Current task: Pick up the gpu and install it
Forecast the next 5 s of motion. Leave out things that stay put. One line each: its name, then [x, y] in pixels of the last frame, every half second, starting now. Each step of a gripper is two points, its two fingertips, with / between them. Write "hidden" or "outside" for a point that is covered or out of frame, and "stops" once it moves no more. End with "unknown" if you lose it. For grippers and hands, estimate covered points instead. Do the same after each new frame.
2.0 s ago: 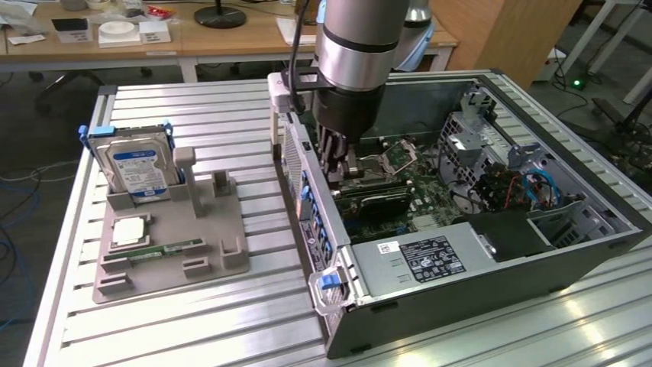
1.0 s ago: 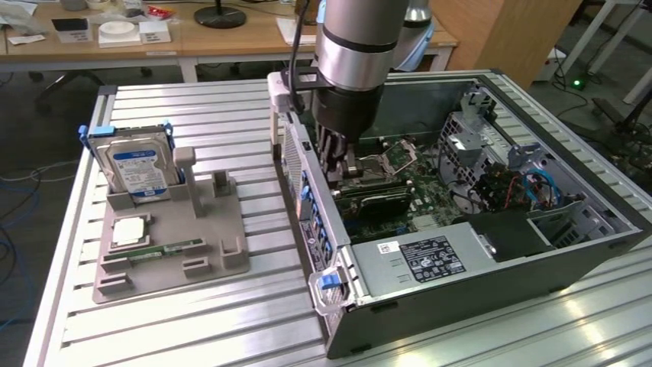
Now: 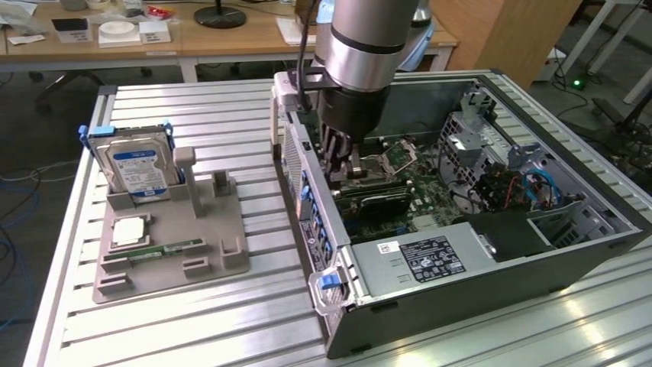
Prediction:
gripper: [330, 187]/[331, 187] [337, 186]/[337, 186] [340, 194]/[340, 195] [342, 202]/[342, 202] [341, 206]/[341, 206] [338, 207]/[339, 207] stops

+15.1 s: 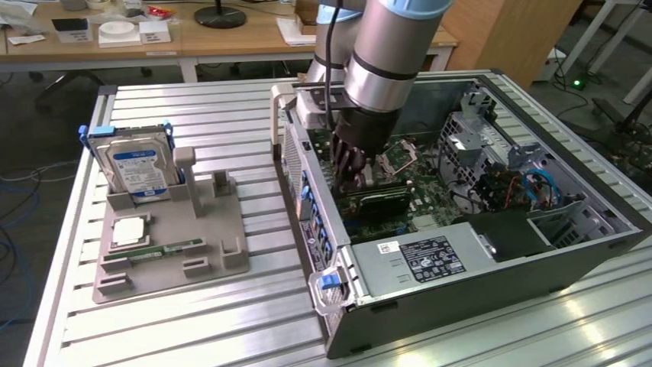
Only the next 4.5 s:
gripper: [338, 197]/[338, 197] [338, 198]/[338, 199] [337, 200]/[337, 200] [338, 198]/[338, 198] [338, 197]/[338, 197] [339, 197]/[339, 197] [341, 197]/[341, 197] [347, 196]/[347, 196] [359, 194]/[360, 194] [369, 192]/[370, 192]

